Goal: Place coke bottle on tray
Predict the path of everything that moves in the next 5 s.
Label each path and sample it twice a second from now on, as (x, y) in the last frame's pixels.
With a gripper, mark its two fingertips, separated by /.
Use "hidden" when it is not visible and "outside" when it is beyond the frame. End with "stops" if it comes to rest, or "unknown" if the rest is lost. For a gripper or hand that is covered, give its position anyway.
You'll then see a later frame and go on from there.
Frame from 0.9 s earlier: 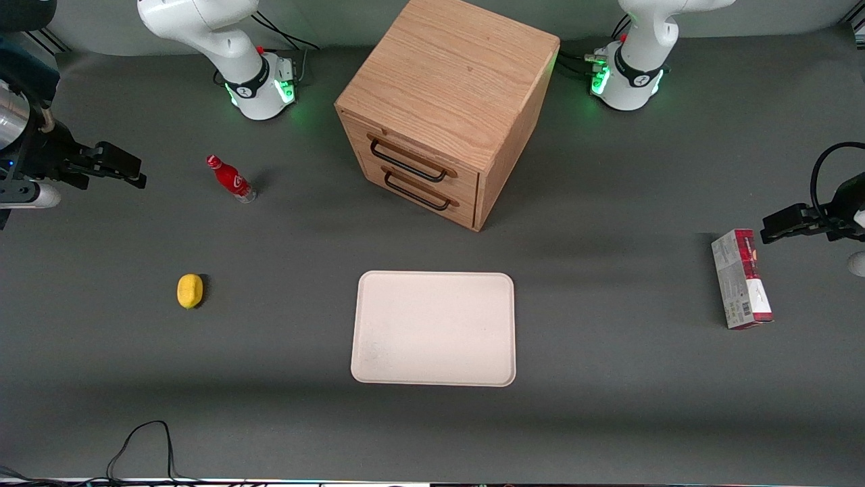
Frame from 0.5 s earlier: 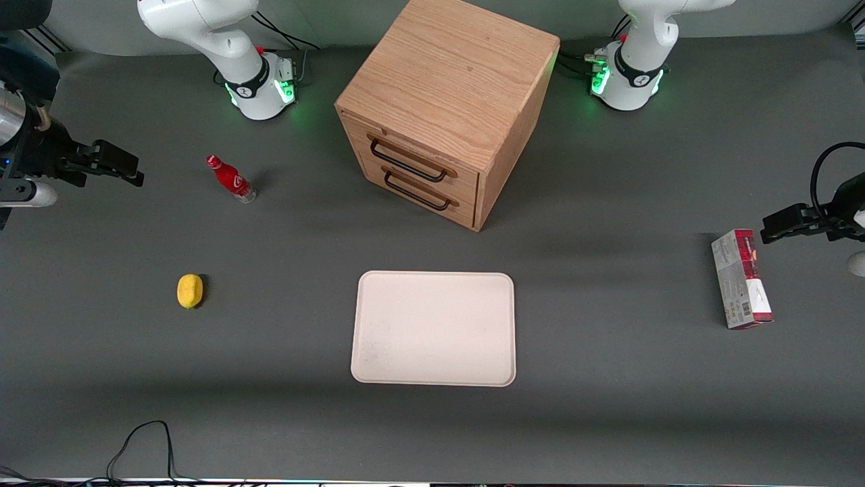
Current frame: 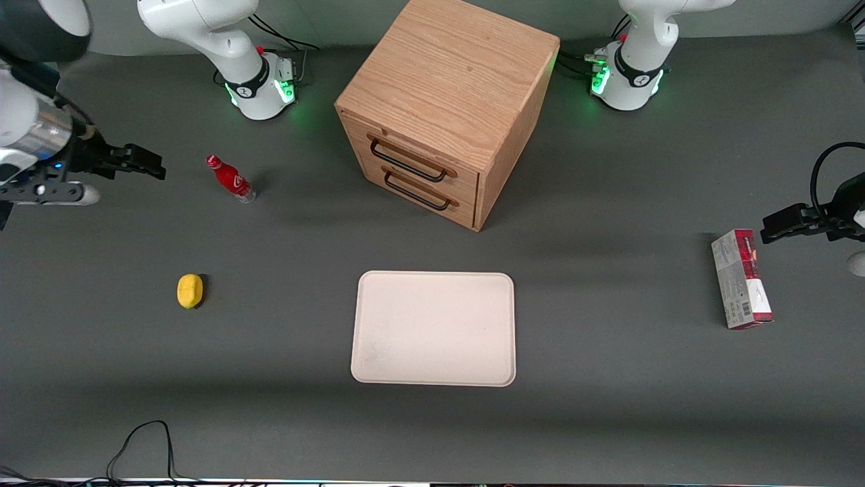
red coke bottle: (231, 179) (231, 179) (231, 179) (231, 179) (231, 179) (228, 180) (216, 191) (218, 210) (261, 242) (295, 276) (324, 312)
left gripper: (165, 174)/(160, 161) (191, 171)/(188, 158) (217, 167)/(216, 155) (226, 165)/(226, 155) (223, 166)/(223, 156) (219, 167)/(219, 158) (206, 176)/(206, 166) (210, 193)/(210, 181) (259, 225)/(259, 212) (296, 258)/(296, 244) (326, 292)/(325, 278)

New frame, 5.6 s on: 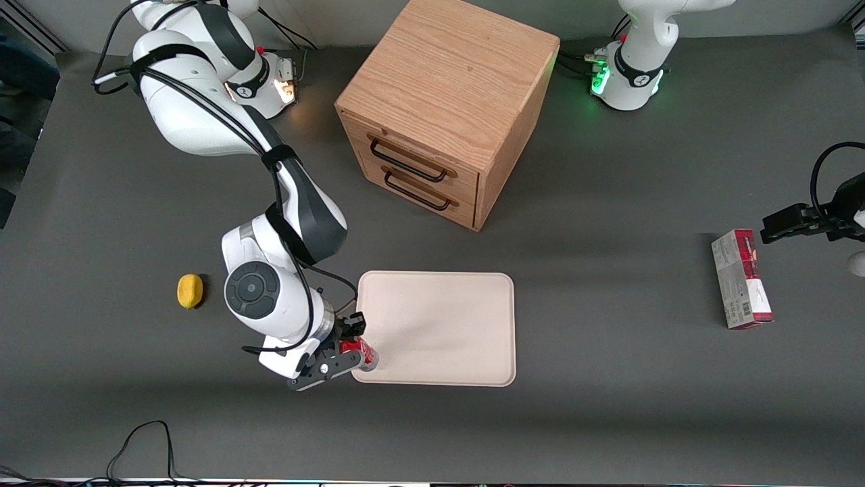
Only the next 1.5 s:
left gripper: (362, 333)/(361, 319) (358, 330)/(356, 314) (353, 326)/(351, 309) (349, 323)/(346, 304)

